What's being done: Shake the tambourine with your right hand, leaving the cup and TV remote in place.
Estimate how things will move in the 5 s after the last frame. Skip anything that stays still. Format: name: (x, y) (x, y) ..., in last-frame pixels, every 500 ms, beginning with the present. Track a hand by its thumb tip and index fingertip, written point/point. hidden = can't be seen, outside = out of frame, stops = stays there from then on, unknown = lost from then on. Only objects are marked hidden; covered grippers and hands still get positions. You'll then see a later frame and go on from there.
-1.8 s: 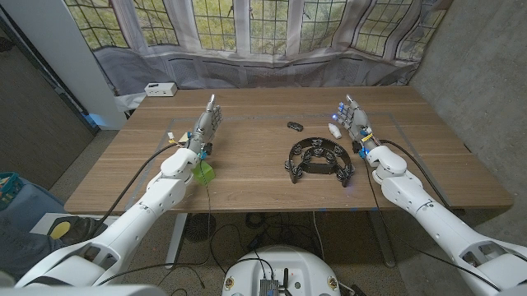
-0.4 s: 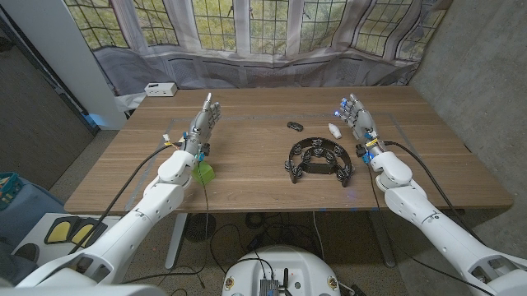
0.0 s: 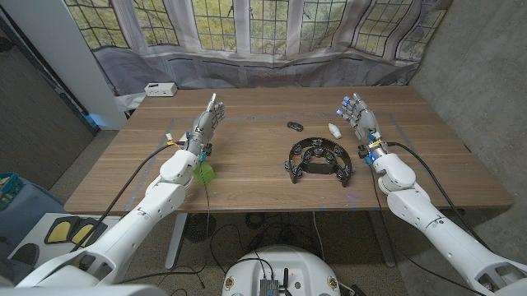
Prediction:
left robot hand: (215, 95)/(222, 104) (218, 95)/(226, 104) (216, 95)/(226, 104) (214, 94)/(224, 103) (215, 94)/(225, 103) (218, 93)/(228, 102) (220, 93)/(231, 102) (221, 92)/(233, 102) stops
right robot hand: (355, 95)/(346, 99) (357, 96)/(347, 99) (343, 109)/(346, 100) (335, 115)/(343, 101) (333, 119)/(340, 104) (331, 123)/(338, 109) (330, 125)/(338, 114) (330, 125)/(337, 117) (327, 128)/(333, 117) (319, 136)/(331, 117) (312, 138)/(327, 116)

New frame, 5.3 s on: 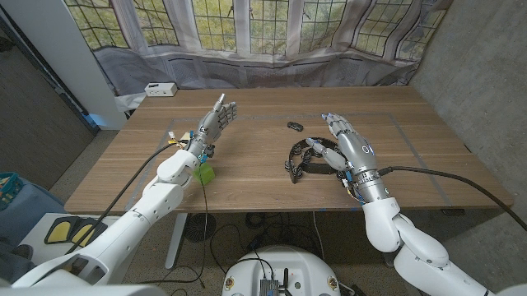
right robot hand: (307, 141)/(323, 115) (304, 144)/(317, 118) (303, 148)/(312, 123) (306, 155)/(308, 127) (309, 160)/(306, 133) (308, 163)/(303, 141) (309, 165)/(302, 146) (312, 168)/(307, 149) (314, 170)/(310, 153) (315, 171)/(310, 156) (316, 173)/(312, 159)

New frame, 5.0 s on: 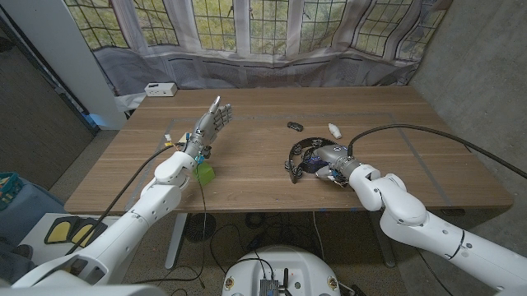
black half-moon tambourine: (319, 160) (319, 160) (319, 159) (319, 156) (319, 156) (320, 155) (322, 152) (323, 148) (324, 144) (325, 137) (325, 126)
right robot hand: (316, 173)/(312, 159) (317, 174)/(313, 160) (317, 173)/(314, 161) (317, 170)/(315, 160) (317, 170)/(315, 160) (318, 171)/(317, 159) (320, 168)/(319, 157) (321, 166)/(320, 154) (322, 161)/(321, 149) (322, 156)/(321, 143) (322, 146)/(321, 133)

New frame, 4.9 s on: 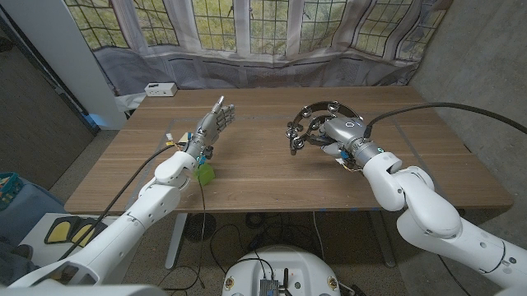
black half-moon tambourine: (325, 128) (325, 118) (327, 112) (329, 107) (323, 107) (324, 102) (340, 89) (357, 87) (375, 87) (395, 82) (399, 82)
left robot hand: (223, 97)/(234, 106) (231, 94)/(240, 104) (241, 92)/(248, 103) (240, 89)/(247, 100) (234, 89)/(241, 100) (228, 90)/(237, 99) (224, 92)/(235, 100) stops
right robot hand: (323, 148)/(321, 135) (321, 138)/(319, 125) (324, 133)/(321, 119) (324, 128)/(322, 114) (319, 129)/(318, 114) (318, 122)/(320, 107) (332, 106)/(337, 91) (347, 98)/(356, 85) (364, 90)/(373, 83) (387, 81)/(389, 75) (396, 83)/(397, 76)

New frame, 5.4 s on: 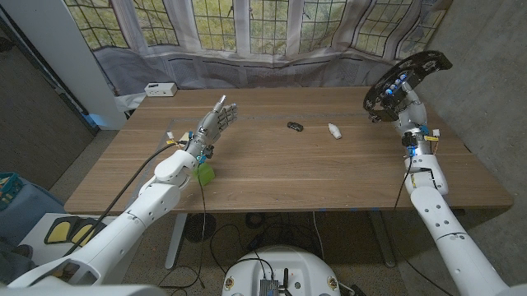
black half-moon tambourine: (402, 83) (352, 78) (303, 103) (298, 112) (312, 102) (338, 81) (390, 76) (404, 86) (400, 86) (365, 73) (335, 71)
right robot hand: (403, 84)/(403, 76) (348, 82)/(345, 74) (298, 113)/(299, 98) (294, 125)/(297, 108) (305, 113)/(311, 97) (331, 86)/(332, 75) (387, 76)/(388, 69) (404, 84)/(404, 79) (400, 84)/(400, 78) (360, 75)/(359, 67) (328, 78)/(327, 68)

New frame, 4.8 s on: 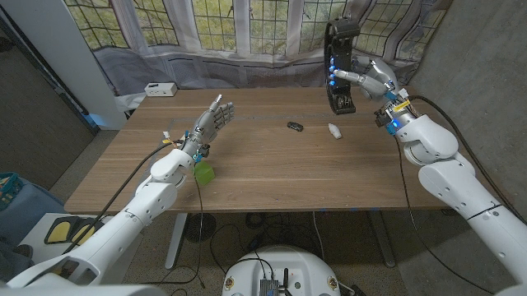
black half-moon tambourine: (341, 66) (325, 80) (309, 94) (303, 104) (312, 109) (319, 114) (327, 118) (329, 127) (329, 138) (329, 147) (329, 150)
left robot hand: (221, 95)/(232, 103) (220, 96)/(232, 104) (219, 97)/(231, 106) (219, 99)/(230, 107) (218, 100)/(230, 108) (219, 101)/(230, 109) (221, 99)/(232, 108) (224, 97)/(234, 107) (228, 94)/(237, 103) stops
right robot hand: (333, 72)/(332, 62) (320, 89)/(319, 77) (307, 106)/(307, 92) (301, 119)/(303, 102) (308, 124)/(310, 107) (316, 128)/(317, 111) (324, 132)/(326, 115) (327, 141)/(326, 126) (327, 152)/(325, 138) (328, 161)/(325, 147) (328, 164)/(325, 150)

